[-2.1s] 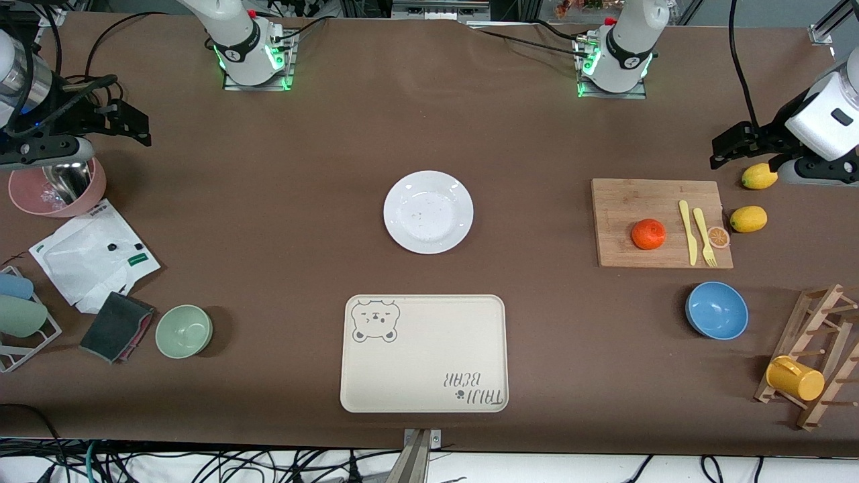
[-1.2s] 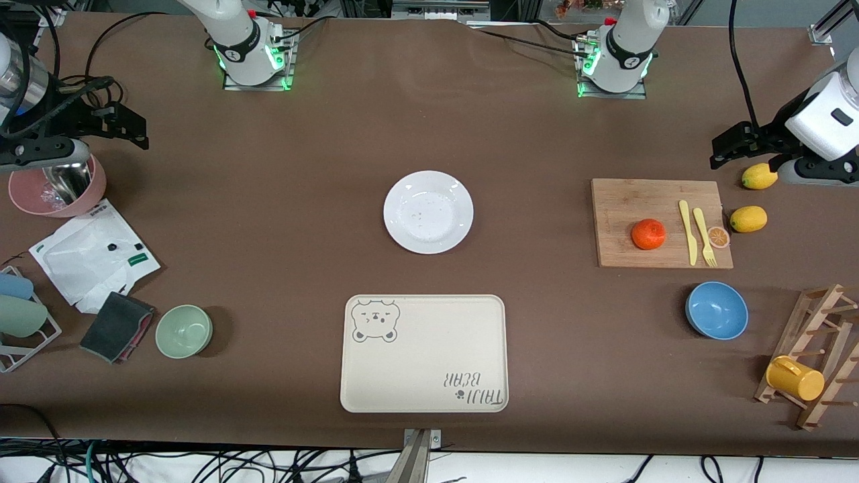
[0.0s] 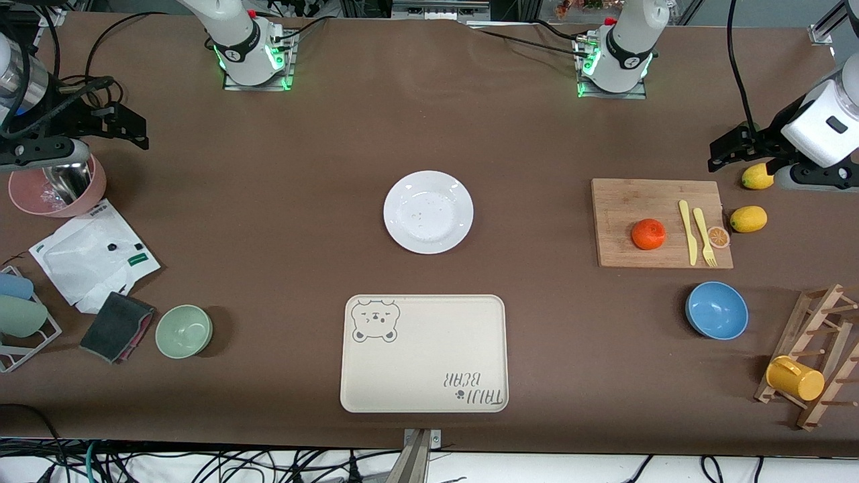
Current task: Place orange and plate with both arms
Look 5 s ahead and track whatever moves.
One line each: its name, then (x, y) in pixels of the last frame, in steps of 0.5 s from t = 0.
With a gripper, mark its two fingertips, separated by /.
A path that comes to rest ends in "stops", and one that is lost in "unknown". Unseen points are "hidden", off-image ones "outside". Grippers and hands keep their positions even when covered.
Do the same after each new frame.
orange: (648, 233) (648, 233) (648, 233) (648, 233) (648, 233) (648, 233) (648, 233) (649, 235) (650, 237) (618, 234) (521, 215)
robot's left gripper: (712, 166)/(765, 169) (711, 156)/(763, 159) (706, 161)/(758, 164) (693, 201)/(741, 203) (672, 233)/(714, 234) (650, 231)/(686, 231) (639, 234)/(674, 233) (633, 233)/(667, 232) (635, 236)/(662, 236) (606, 232)/(636, 230) (505, 217)/(533, 206)

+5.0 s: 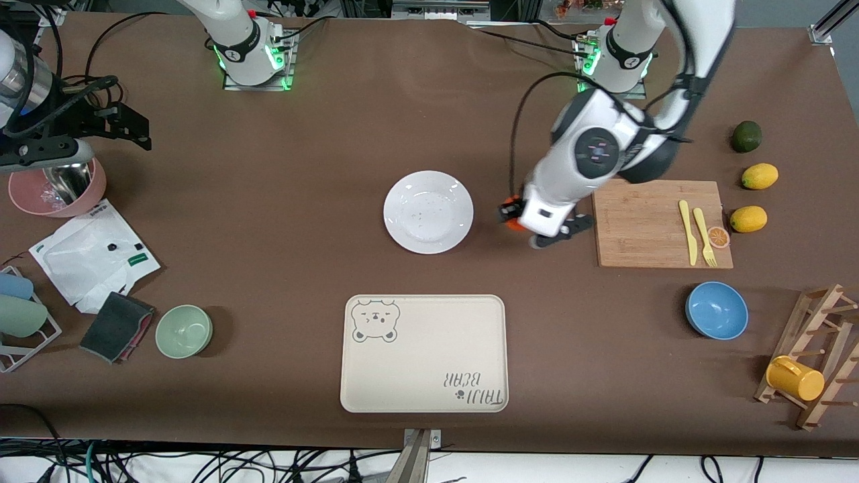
orange: (517, 215) (451, 205) hidden hidden (428, 207) stops
robot's left gripper: (501, 216)/(529, 205) (430, 210)/(454, 195) (415, 209)/(438, 194) (413, 214)/(441, 196) (437, 234)/(466, 212) (506, 228)/(542, 209) (604, 213)/(650, 206) (676, 198)/(727, 205) (681, 185)/(734, 194) (679, 174)/(731, 183) (680, 178)/(732, 186)
robot's right gripper: (92, 153)/(147, 146) (86, 154)/(141, 147) (83, 155)/(138, 149) (77, 158)/(131, 153) (75, 159)/(129, 155) (110, 166)/(159, 157) (202, 198)/(238, 186) (304, 218)/(330, 210) (351, 214)/(375, 204) (358, 215)/(380, 205) (368, 216)/(390, 206)

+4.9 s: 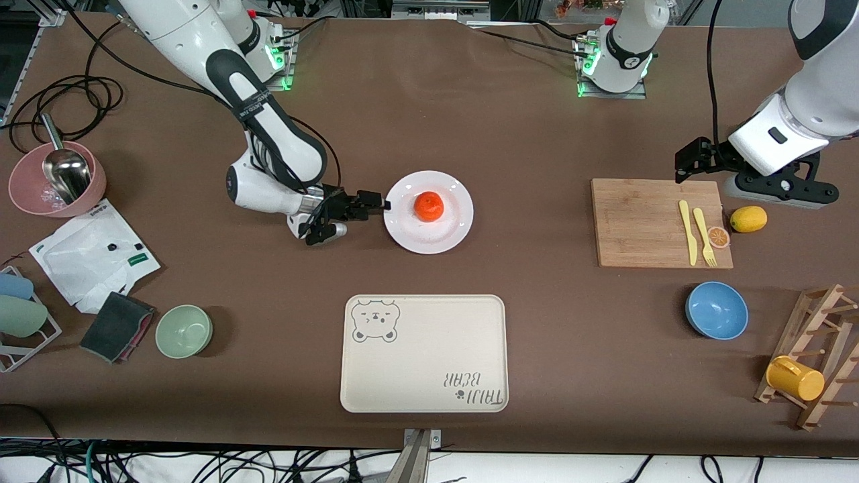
orange: (428, 207) (428, 207) (428, 207) (432, 207) (433, 207) (435, 216) (438, 251) (444, 303) (442, 331) (436, 337) (432, 338)
white plate: (428, 212) (428, 212) (428, 212) (432, 212) (433, 212) (435, 221) (436, 257) (442, 309) (439, 337) (434, 343) (431, 345)
robot's right gripper: (367, 216)/(388, 207) (371, 215)/(392, 206) (387, 213)/(405, 206) (394, 212)/(408, 206) (400, 213)/(405, 210) (403, 216)/(404, 216) (405, 246)/(406, 245) (413, 297)/(413, 297) (410, 325)/(411, 326) (402, 329)/(402, 329) (394, 328)/(403, 329)

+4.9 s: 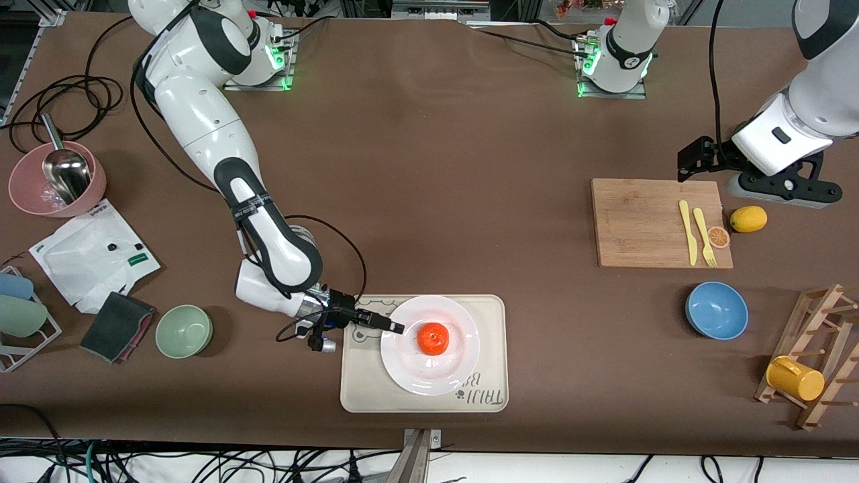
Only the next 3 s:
robot's right gripper: (395, 328)/(403, 329) (387, 317)/(397, 317) (368, 307)/(383, 302) (312, 267)/(342, 250) (213, 211)/(250, 192) (119, 173)/(170, 154) (100, 165)/(153, 154)

